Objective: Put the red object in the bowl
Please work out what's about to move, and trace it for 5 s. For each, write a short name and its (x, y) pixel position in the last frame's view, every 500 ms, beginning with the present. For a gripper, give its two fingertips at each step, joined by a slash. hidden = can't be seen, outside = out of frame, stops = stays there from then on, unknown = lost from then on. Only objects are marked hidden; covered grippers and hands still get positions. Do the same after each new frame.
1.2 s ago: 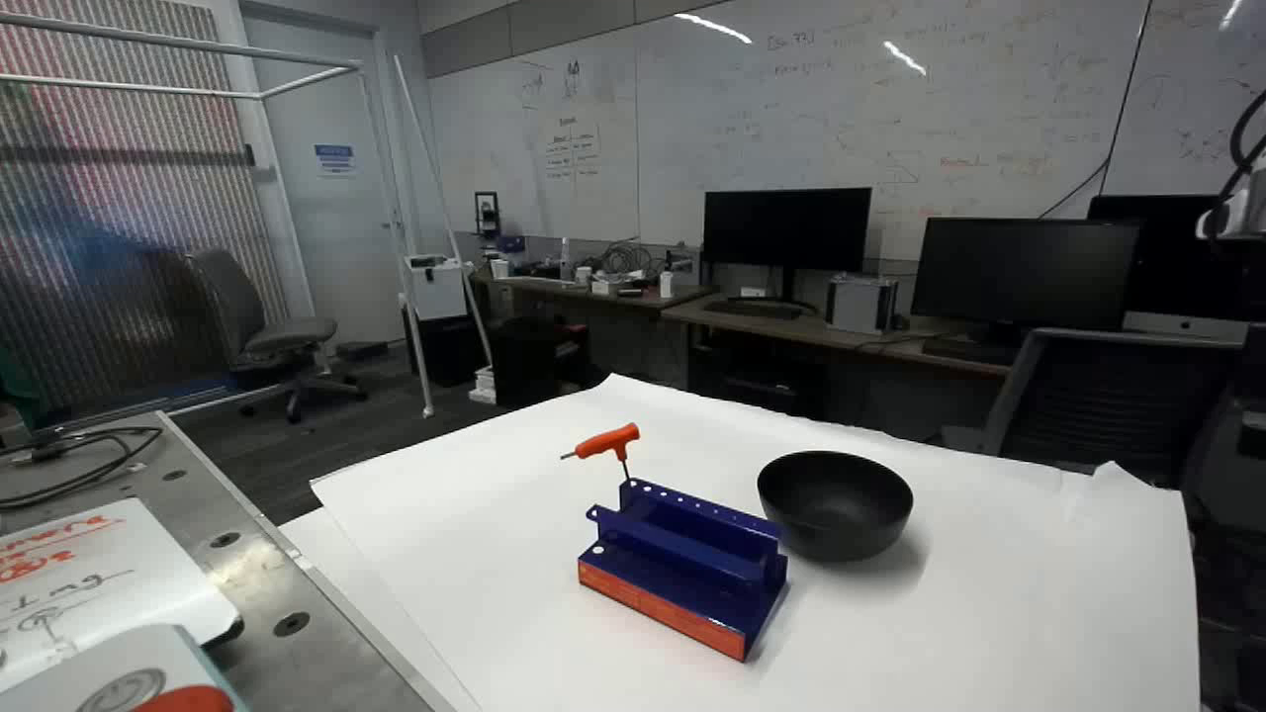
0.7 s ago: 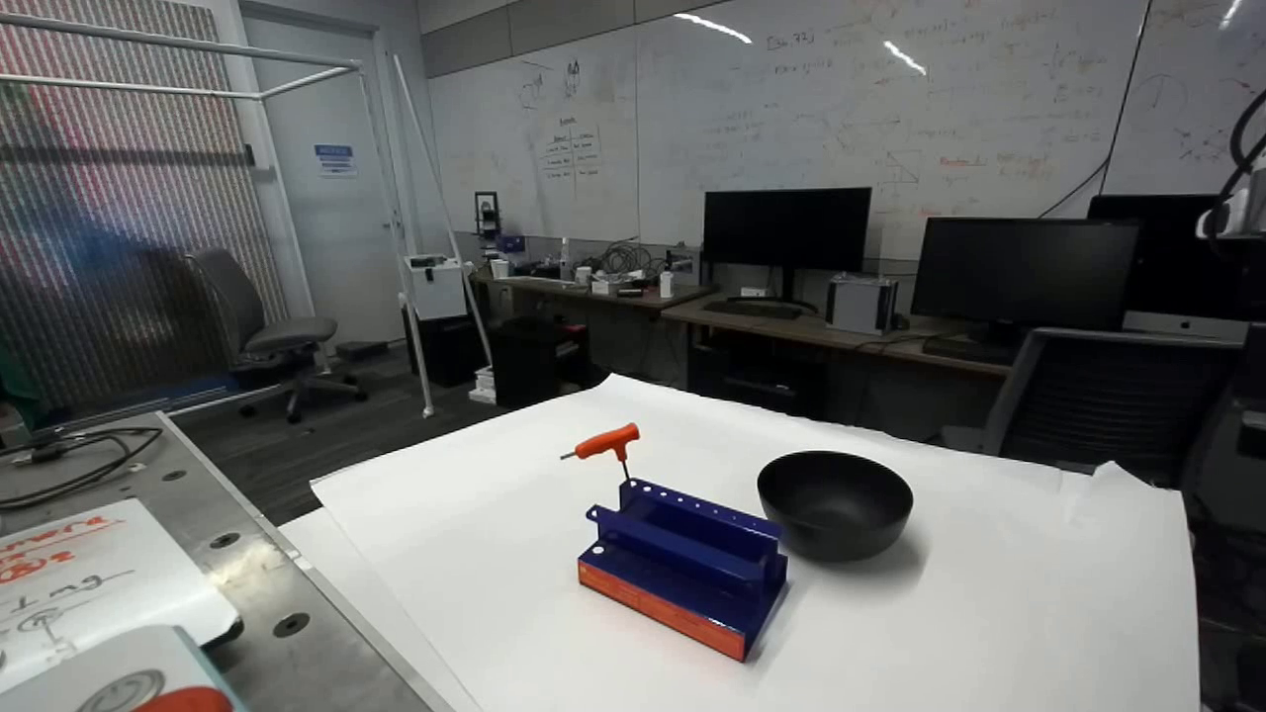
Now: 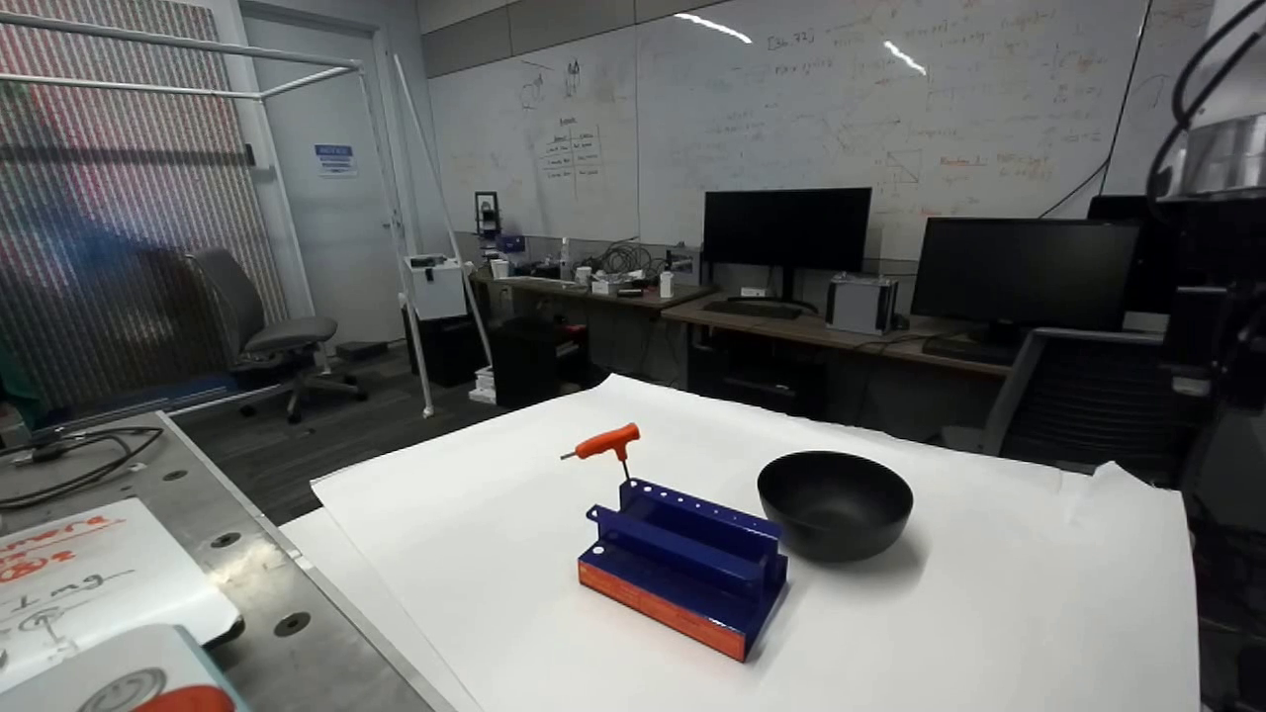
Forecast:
blue tool holder with orange label: (683, 566) (683, 566) (683, 566) (683, 566) (683, 566) (683, 566) (683, 566) (683, 566) (681, 565) (670, 553) (666, 546)
gripper: (1243, 410)/(1194, 428) (1089, 346)/(1017, 374) (895, 349)/(830, 384) (749, 376)/(684, 411) (677, 403)/(613, 437) (659, 399)/(584, 417) (656, 440)/(576, 451) (620, 444)/(545, 439) (625, 451)/(564, 446) (608, 449)/(587, 446) (617, 442)/(602, 441)

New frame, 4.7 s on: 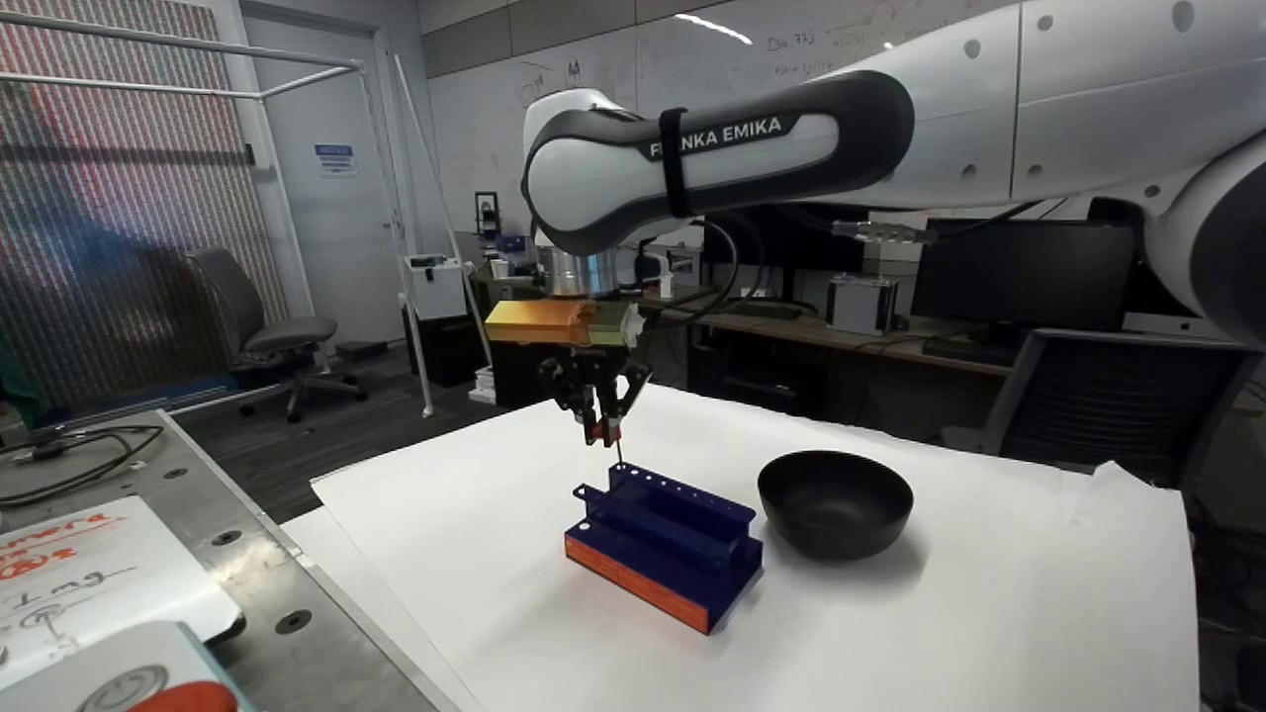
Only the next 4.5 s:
red T-handle hex key: (613, 457) (619, 448) (615, 384) (677, 341) (742, 378) (780, 417) (812, 453) (824, 477) (815, 491) (806, 505)
gripper: (609, 444)/(595, 442) (618, 438)/(604, 437) (614, 366)/(599, 365) (678, 320)/(663, 320) (740, 360)/(725, 362) (774, 398)/(760, 401) (809, 440)/(795, 444) (818, 463)/(804, 469) (827, 468)/(786, 484) (832, 444)/(754, 473)

